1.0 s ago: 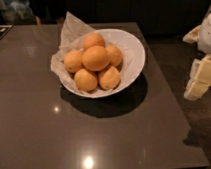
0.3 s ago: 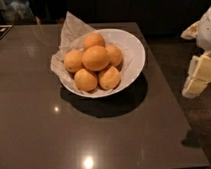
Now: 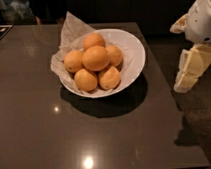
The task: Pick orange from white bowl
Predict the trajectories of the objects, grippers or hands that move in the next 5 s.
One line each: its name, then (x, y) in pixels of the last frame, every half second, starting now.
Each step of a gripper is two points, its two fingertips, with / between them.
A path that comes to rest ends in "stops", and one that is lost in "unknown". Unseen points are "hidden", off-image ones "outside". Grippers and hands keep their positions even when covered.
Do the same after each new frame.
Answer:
robot gripper: (179, 90)/(171, 30) (173, 88)/(161, 29) (158, 86)/(143, 26) (135, 81)/(117, 21) (120, 76)/(102, 18) (115, 71)/(100, 20) (110, 67)/(99, 22) (106, 64)/(97, 25) (103, 64)/(96, 29) (102, 65)/(95, 33) (101, 67)/(95, 38)

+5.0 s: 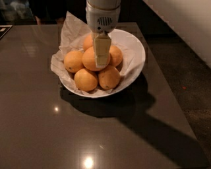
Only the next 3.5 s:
orange: (96, 58) (96, 58) (96, 58) (95, 58) (97, 55) (99, 53) (99, 53) (102, 60)
robot gripper: (101, 67)/(95, 38) (100, 70)/(94, 43) (100, 72)/(95, 48) (98, 70)/(94, 49) (100, 68)/(95, 43) (104, 69)/(95, 39) (105, 71)/(93, 38) (107, 81)/(96, 44)

